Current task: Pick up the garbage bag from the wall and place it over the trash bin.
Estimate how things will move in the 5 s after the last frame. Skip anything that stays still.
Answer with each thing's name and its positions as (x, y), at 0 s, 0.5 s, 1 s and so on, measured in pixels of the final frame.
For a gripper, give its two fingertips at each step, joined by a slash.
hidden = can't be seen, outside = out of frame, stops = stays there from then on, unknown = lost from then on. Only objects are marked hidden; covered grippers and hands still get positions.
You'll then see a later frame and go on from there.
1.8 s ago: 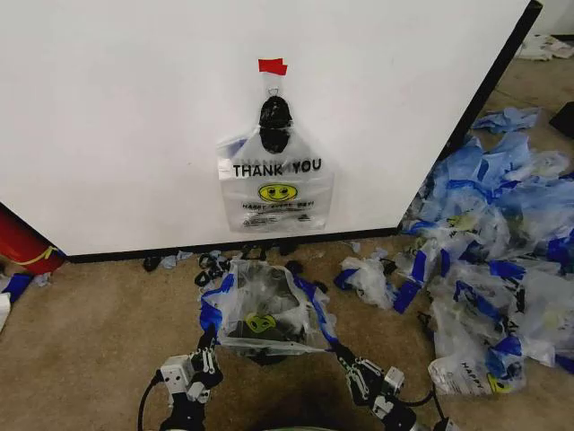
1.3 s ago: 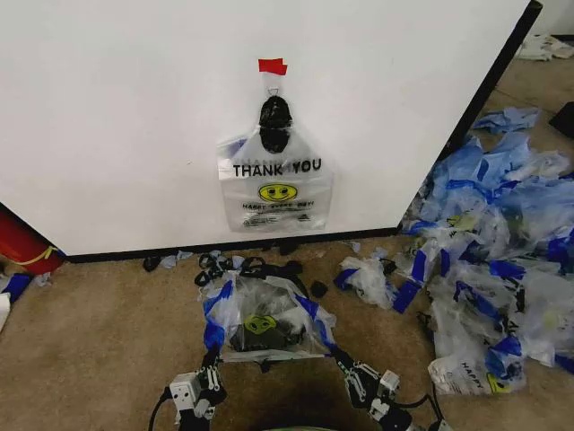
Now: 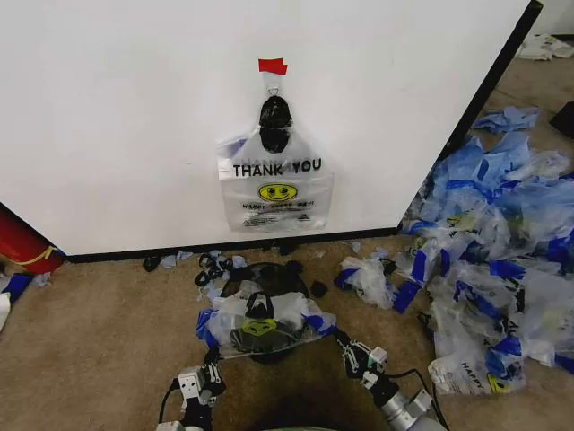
robot's left gripper: (212, 345)/(213, 345) (211, 347)/(212, 347) (206, 342)/(214, 341) (194, 350)/(221, 345) (180, 351)/(220, 345) (165, 281)/(207, 280) (193, 255)/(222, 269) (180, 248)/(205, 264) (155, 215)/(179, 219) (237, 199)/(256, 206) (253, 240)/(275, 243)
robot's right gripper: (334, 326)/(334, 327) (330, 325)/(330, 325) (333, 325)/(332, 326) (341, 326)/(328, 335) (349, 331)/(325, 350) (342, 331)/(317, 352) (322, 313)/(297, 335) (314, 318)/(289, 341) (319, 314)/(293, 338) (325, 303)/(298, 323) (324, 297)/(297, 316)

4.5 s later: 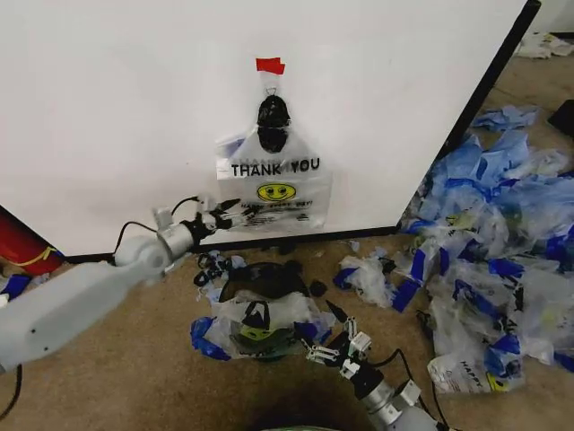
translucent smiley garbage bag with blue handles: (264, 327) (264, 327) (264, 327) (264, 327) (264, 327) (267, 325) (270, 319) (263, 311) (253, 302) (250, 300) (249, 299)
black mesh trash bin: (266, 312) (266, 312) (266, 312) (266, 312) (266, 312) (268, 310) (267, 304) (258, 298) (243, 298) (240, 300) (239, 302)
robot's left gripper: (237, 199)/(256, 206) (253, 240)/(275, 243) (235, 257)/(256, 268) (241, 270)/(259, 287) (243, 264)/(258, 279) (257, 264)/(261, 269) (253, 266)/(254, 266) (222, 248)/(223, 249) (203, 264)/(204, 264) (209, 272)/(210, 271) (201, 281)/(202, 281)
robot's right gripper: (325, 303)/(298, 323) (324, 297)/(297, 316) (331, 291)/(304, 310) (330, 292)/(302, 310) (333, 293)/(306, 310) (339, 293)/(311, 310) (340, 292)/(312, 309) (332, 285)/(304, 303) (335, 278)/(307, 296) (347, 280)/(318, 297) (347, 278)/(318, 294)

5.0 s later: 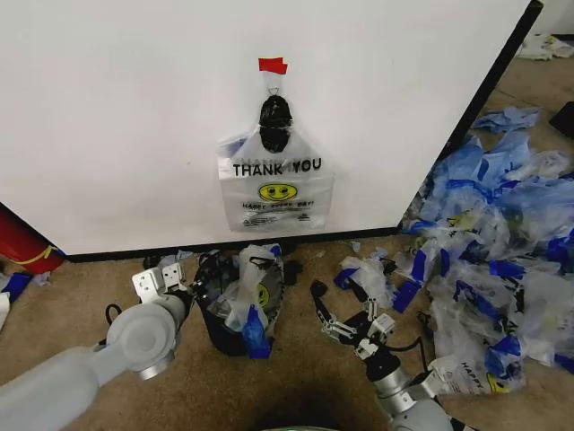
translucent smiley garbage bag with blue handles: (249, 299) (259, 315) (264, 333) (264, 339) (264, 339) (264, 339) (264, 339) (264, 339) (264, 339) (271, 341) (273, 325)
black mesh trash bin: (239, 302) (245, 317) (251, 328) (251, 328) (250, 327) (250, 327) (250, 327) (250, 327) (250, 327) (248, 336) (252, 319)
robot's left gripper: (201, 281)/(202, 281) (206, 305)/(208, 304) (209, 317)/(212, 316) (197, 312)/(220, 306) (187, 298)/(223, 290) (187, 299)/(222, 291) (189, 299)/(223, 291) (190, 302)/(223, 294) (190, 304)/(224, 296) (190, 299)/(224, 292) (207, 311)/(243, 306)
robot's right gripper: (347, 278)/(318, 294) (346, 279)/(317, 295) (347, 279)/(317, 295) (347, 288)/(317, 302) (341, 304)/(307, 310) (328, 297)/(293, 300) (320, 308)/(284, 311) (311, 314)/(280, 318) (300, 318)/(285, 319) (290, 316)/(290, 316) (296, 293)/(295, 293)

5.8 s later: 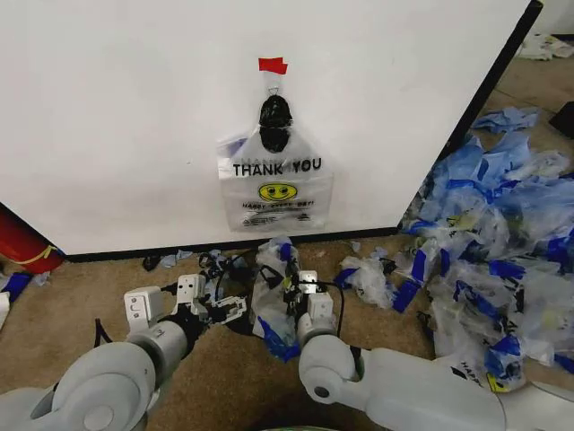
translucent smiley garbage bag with blue handles: (276, 299) (277, 295) (278, 292) (278, 289) (279, 289) (279, 291) (278, 291) (274, 286) (277, 281) stops
black mesh trash bin: (257, 293) (259, 290) (261, 288) (263, 286) (264, 286) (267, 285) (271, 283) (277, 275) (284, 270) stops
robot's left gripper: (211, 296)/(248, 292) (216, 293)/(252, 289) (231, 297)/(267, 295) (242, 303)/(278, 303) (255, 298)/(278, 298) (264, 296)/(266, 296) (248, 282)/(248, 282) (228, 296)/(228, 296) (223, 298)/(224, 298) (219, 299)/(219, 299) (216, 298)/(231, 297)
robot's right gripper: (295, 271)/(295, 271) (298, 262)/(297, 262) (297, 259)/(296, 259) (297, 260)/(296, 260) (297, 262)/(297, 262) (300, 261)/(300, 261) (310, 262)/(310, 262) (318, 257)/(317, 256) (326, 255)/(326, 255) stops

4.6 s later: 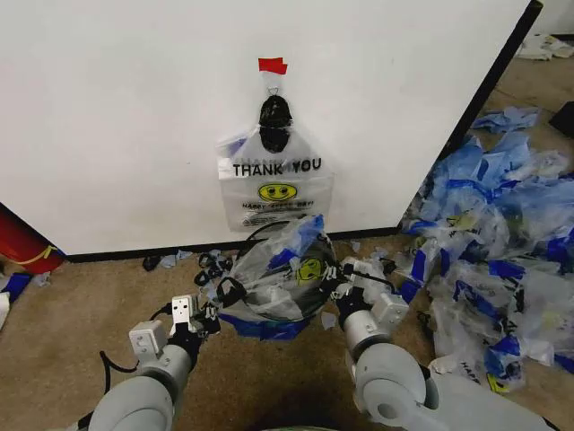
translucent smiley garbage bag with blue handles: (277, 280) (278, 279) (271, 282) (258, 286) (250, 282) (244, 285) (242, 288) (243, 289) (245, 291) (248, 290) (253, 286)
black mesh trash bin: (286, 271) (287, 271) (278, 275) (263, 278) (253, 273) (247, 276) (246, 279) (247, 280) (250, 283) (254, 286) (259, 281)
robot's left gripper: (218, 298)/(218, 298) (216, 300)/(233, 298) (202, 272)/(241, 276) (223, 253)/(261, 266) (235, 254)/(272, 270) (235, 253)/(271, 268) (229, 249)/(262, 262) (239, 250)/(252, 255) (233, 239)/(234, 240) (216, 231)/(216, 231) (208, 232)/(208, 232)
robot's right gripper: (327, 254)/(327, 254) (329, 251)/(329, 251) (322, 260)/(321, 260) (303, 256)/(302, 256) (288, 247)/(288, 247) (282, 251)/(282, 251) (282, 252)/(282, 252) (285, 254)/(285, 254) (289, 256)/(289, 256) (296, 259)/(295, 259) (304, 249)/(304, 249)

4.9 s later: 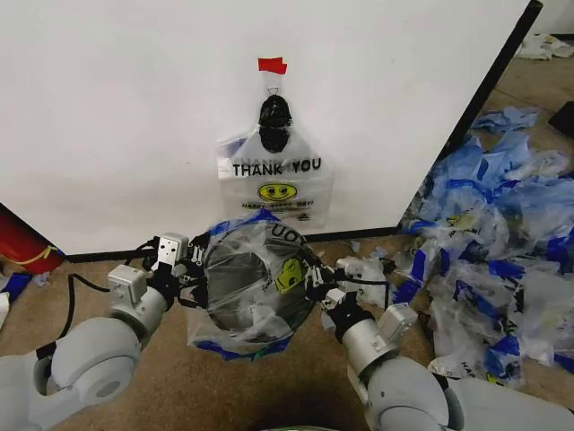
translucent smiley garbage bag with blue handles: (253, 286) (253, 283) (256, 277) (259, 272) (262, 269) (271, 264) (290, 239) (309, 221) (298, 227) stops
black mesh trash bin: (259, 282) (258, 275) (262, 269) (265, 264) (270, 261) (280, 257) (298, 233) (320, 215) (309, 222) stops
robot's left gripper: (209, 233)/(210, 233) (205, 237)/(206, 238) (210, 245)/(210, 245) (209, 244)/(212, 245) (186, 232)/(210, 236) (144, 209)/(185, 213) (197, 238)/(237, 235) (214, 257)/(251, 251) (217, 255)/(253, 248) (228, 253)/(252, 249) (242, 252)/(245, 252)
robot's right gripper: (304, 250)/(303, 250) (307, 244)/(307, 244) (308, 240)/(308, 240) (313, 234)/(313, 234) (317, 239)/(316, 238) (328, 234)/(328, 234) (349, 217)/(348, 217) (369, 205)/(369, 205) (357, 211)/(357, 211) stops

